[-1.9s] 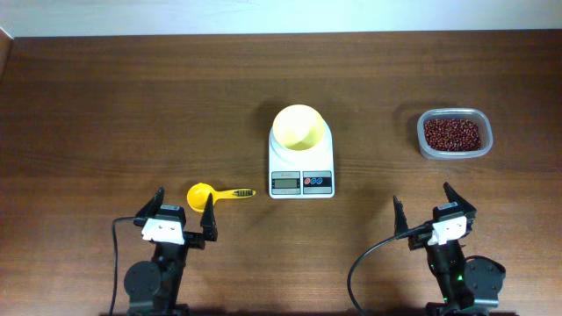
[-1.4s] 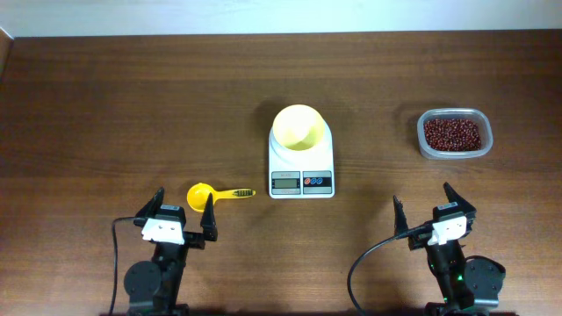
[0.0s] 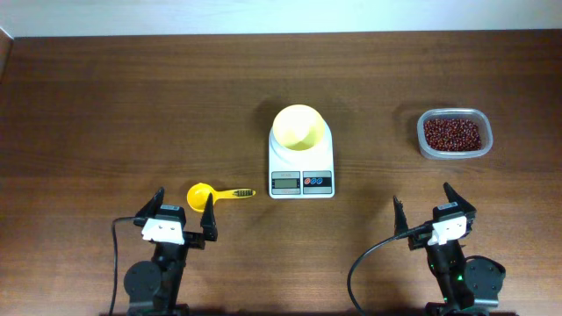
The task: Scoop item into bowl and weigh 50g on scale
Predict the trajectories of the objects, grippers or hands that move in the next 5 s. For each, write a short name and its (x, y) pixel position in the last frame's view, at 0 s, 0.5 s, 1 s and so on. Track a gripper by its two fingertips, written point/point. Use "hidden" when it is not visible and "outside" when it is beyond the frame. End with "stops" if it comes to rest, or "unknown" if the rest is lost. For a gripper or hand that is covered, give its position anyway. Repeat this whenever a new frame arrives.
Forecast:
yellow measuring scoop: (215, 196) (215, 196) (215, 196) (215, 196) (215, 196) (215, 196) (215, 196) (215, 196) (219, 192) (221, 181) (229, 159)
robot's left gripper: (164, 189)/(210, 195) (164, 189)/(210, 195) (164, 189)/(210, 195) (159, 184)/(207, 190) (139, 167)/(188, 160) (171, 169)/(209, 153) (167, 219)/(182, 182) (187, 221)/(198, 197) (202, 211)/(206, 203) (197, 184)/(197, 184) (210, 165)/(210, 165)

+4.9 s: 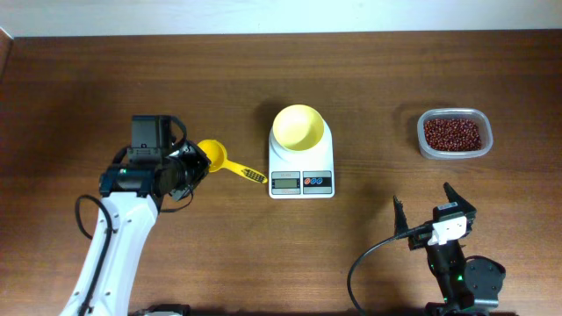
yellow measuring scoop: (226, 162) (236, 154) (245, 147) (245, 147) (245, 147) (262, 150) (279, 153) (287, 156) (288, 158) (290, 157) (292, 153)
robot's left gripper: (205, 167)/(205, 167) (227, 157)/(227, 157) (224, 155)/(224, 155) (224, 155)/(224, 155) (224, 155)/(224, 155) (234, 156)/(234, 156) (257, 164)/(257, 164) (270, 164)/(270, 164) (270, 165)/(270, 165) (269, 166)/(269, 166) (261, 176)/(275, 156)
robot's right gripper: (397, 197)/(444, 185) (397, 197)/(444, 185) (357, 239)/(388, 200) (365, 220)/(397, 183) (359, 204)/(363, 163) (322, 158)/(330, 145) (296, 163)/(303, 157) (299, 165)/(302, 163) (301, 165)/(301, 165) (301, 165)/(301, 165) (304, 159)/(305, 159)

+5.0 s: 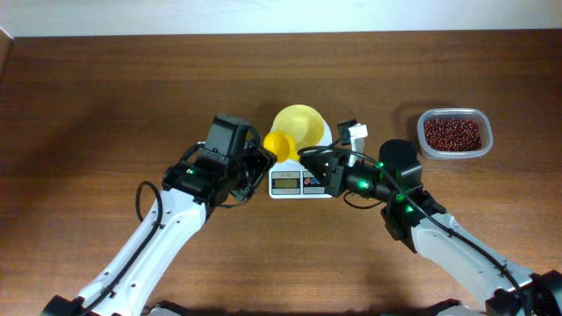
yellow measuring scoop: (292, 153) (342, 145) (392, 137) (419, 136) (429, 134) (440, 131) (451, 130) (462, 129) (456, 132) (450, 134) (446, 135)
robot's left gripper: (261, 176)/(275, 156) (241, 159)/(265, 139) (231, 164)/(263, 138) (231, 164)/(263, 139) (231, 164)/(263, 139) (231, 165)/(263, 139) (253, 154)/(253, 154) (303, 168)/(303, 168) (310, 173)/(310, 173) (314, 177)/(314, 177) (314, 185)/(314, 185)
robot's right gripper: (304, 159)/(305, 159) (348, 143)/(348, 143) (401, 143)/(401, 143) (451, 140)/(452, 140) (424, 146)/(425, 146) (454, 132)/(454, 132) (458, 138)/(458, 138) (458, 138)/(458, 138) (445, 138)/(445, 139) stops

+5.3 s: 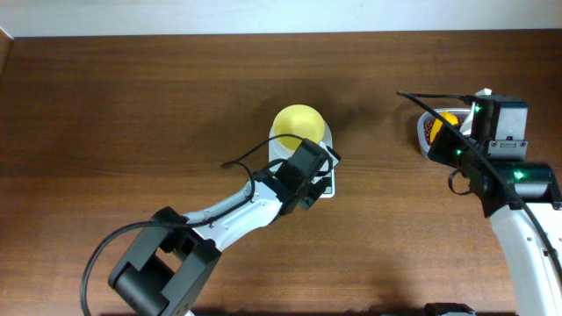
yellow measuring scoop: (447, 133) (447, 132) (447, 130) (450, 109) (449, 94) (441, 104) (437, 110) (436, 116) (435, 118) (434, 120) (435, 131)
robot's left gripper: (310, 178)/(310, 178) (310, 178)/(310, 178) (311, 177)/(311, 177) (292, 139)/(292, 139) (230, 108)/(231, 108) (233, 152)/(238, 155) (213, 147)/(252, 178) (226, 156)/(249, 198) (226, 155)/(249, 197) (212, 152)/(236, 193) (217, 155)/(239, 195)
robot's right gripper: (445, 136)/(445, 136) (445, 135)/(445, 135) (445, 135)/(445, 135) (452, 103)/(452, 103) (448, 93)/(448, 93) (440, 110)/(440, 111) (437, 114)/(438, 114) (437, 118)/(437, 118) (435, 122)/(435, 122) (434, 124)/(434, 124) (436, 127)/(436, 127)

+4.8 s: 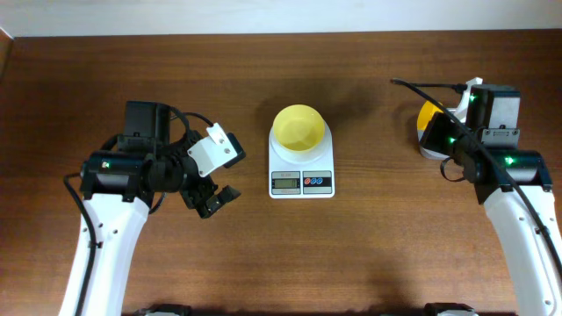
yellow measuring scoop: (434, 121) (436, 140) (438, 140) hidden hidden hidden (455, 137) (450, 137) (456, 140) (456, 138) (456, 136)
robot's right gripper: (434, 124)/(434, 124) (437, 150)/(438, 150) (449, 144)/(450, 144) (468, 132)/(468, 132) (468, 137)/(468, 137) (460, 142)/(460, 142) (456, 144)/(456, 144) (445, 149)/(445, 149) (454, 152)/(454, 152) (461, 149)/(461, 149) (457, 145)/(457, 145)

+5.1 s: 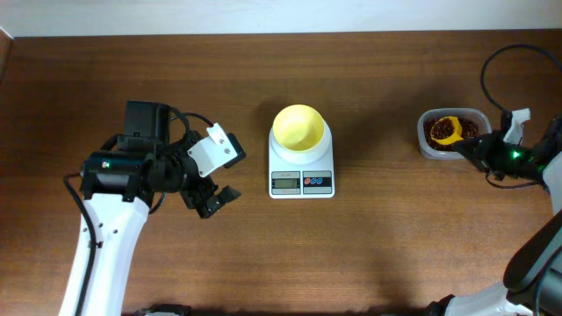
yellow measuring scoop: (456, 135) (445, 128) (434, 121) (422, 113) (352, 116) (323, 114) (321, 112) (323, 107) (316, 111) stops
robot's right gripper: (457, 145)/(457, 145) (465, 148)/(465, 148) (477, 140)/(477, 141) (428, 129)/(428, 129) (360, 128)/(360, 128) (333, 125)/(333, 125) (334, 125)/(334, 125) (336, 119)/(336, 119) (326, 122)/(327, 122) (327, 125)/(327, 125) (330, 125)/(331, 125)

